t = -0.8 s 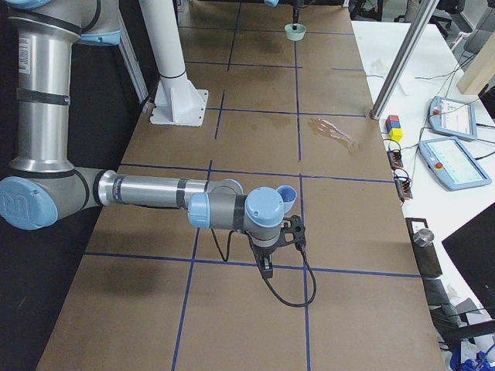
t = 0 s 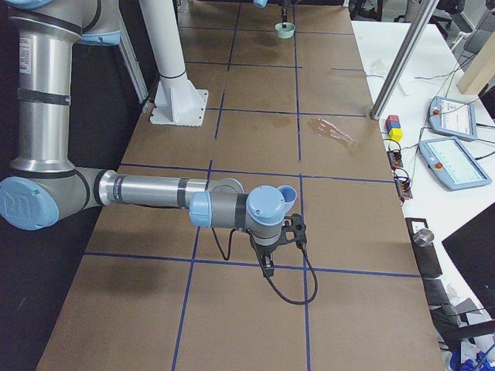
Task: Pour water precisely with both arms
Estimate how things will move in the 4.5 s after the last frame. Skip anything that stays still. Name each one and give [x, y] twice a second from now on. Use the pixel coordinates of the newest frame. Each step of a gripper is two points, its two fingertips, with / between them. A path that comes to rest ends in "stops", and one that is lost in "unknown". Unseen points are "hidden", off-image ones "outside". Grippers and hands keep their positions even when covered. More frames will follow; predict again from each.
light green bowl: [285, 30] [282, 37] [279, 43] [278, 47] stops
robot's left gripper: [285, 29]/[285, 29] [281, 40]/[281, 40] [278, 44]/[278, 45] [277, 43]/[277, 45] [281, 34]/[281, 38] [288, 15]/[285, 20] outside outside stops

